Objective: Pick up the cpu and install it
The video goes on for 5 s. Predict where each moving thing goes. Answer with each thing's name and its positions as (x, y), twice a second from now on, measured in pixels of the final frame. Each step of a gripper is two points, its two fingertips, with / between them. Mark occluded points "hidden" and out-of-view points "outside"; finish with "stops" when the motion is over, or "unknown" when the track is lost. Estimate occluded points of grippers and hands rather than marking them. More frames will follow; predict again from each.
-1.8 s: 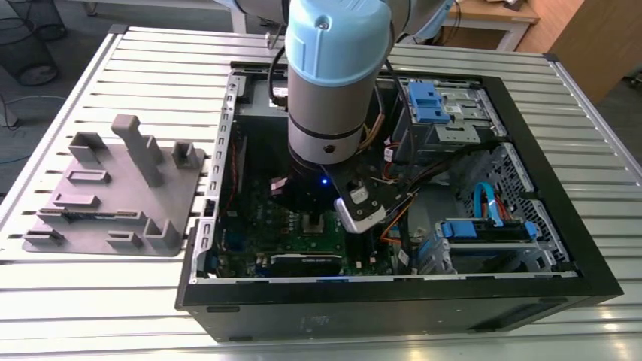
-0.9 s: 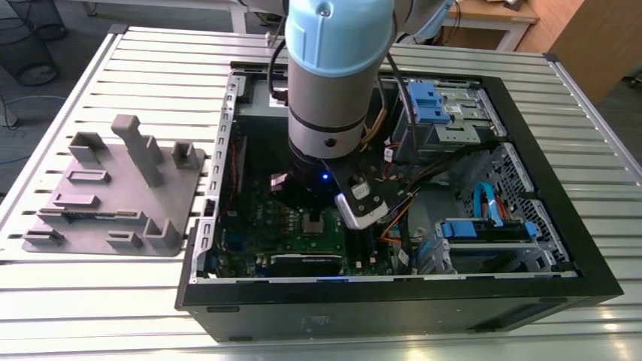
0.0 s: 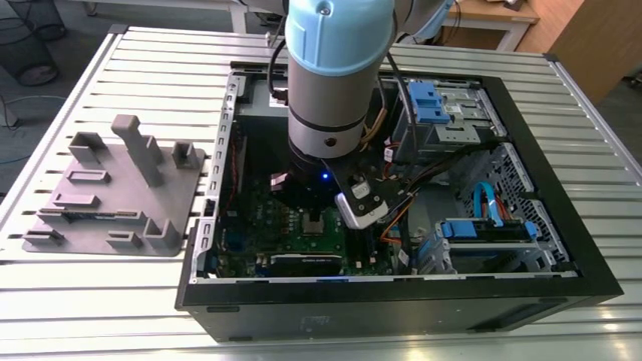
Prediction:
gripper: (319, 221)/(319, 221) (322, 221)/(322, 221) (327, 221)/(327, 221) (330, 221)/(329, 221) (330, 218)/(330, 218) (331, 215)/(331, 215) (332, 212)/(332, 212) (335, 211)/(334, 211) (338, 211)/(337, 211) stops

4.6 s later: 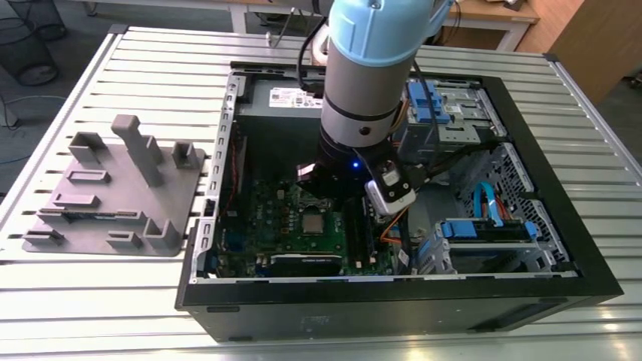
gripper: (341, 211)/(340, 211) (342, 210)/(342, 210) (344, 209)/(343, 209) (345, 208)/(345, 208) (346, 206)/(345, 206) (346, 206)/(345, 206) (345, 204)/(345, 204) stops

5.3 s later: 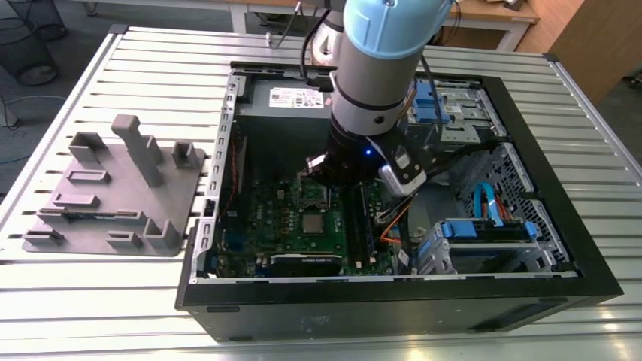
gripper: (347, 198)/(347, 198) (347, 195)/(347, 195) (346, 190)/(346, 190) (346, 186)/(345, 186) (345, 186)/(345, 186) (345, 186)/(345, 186) (345, 184)/(345, 185) stops

